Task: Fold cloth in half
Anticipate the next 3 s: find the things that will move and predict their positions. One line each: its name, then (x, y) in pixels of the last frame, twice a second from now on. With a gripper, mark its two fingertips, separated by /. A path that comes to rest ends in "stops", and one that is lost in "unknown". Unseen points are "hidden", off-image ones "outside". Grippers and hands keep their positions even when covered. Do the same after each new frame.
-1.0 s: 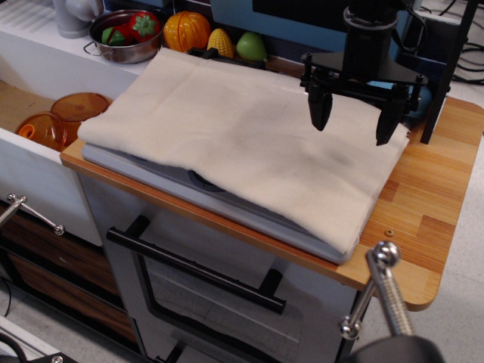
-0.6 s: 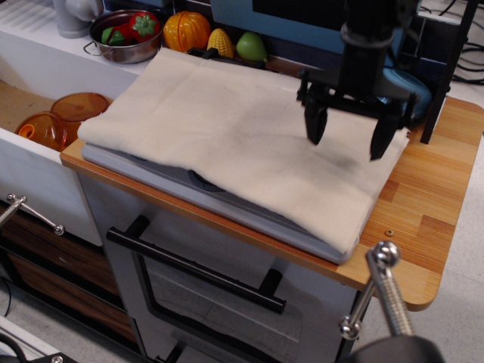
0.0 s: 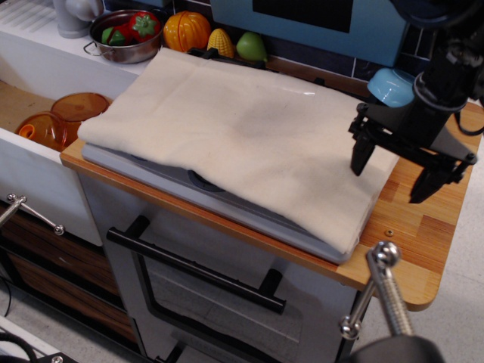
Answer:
cream cloth: (250, 138) (253, 138) (255, 138) (236, 124) (218, 110) (189, 96) (173, 102)
black robot gripper: (356, 175)/(412, 202) (357, 173)/(400, 208) (353, 173)/(380, 200) (303, 116)/(318, 129) (253, 58)/(256, 58) (185, 33)/(179, 28) (134, 70)/(116, 57)

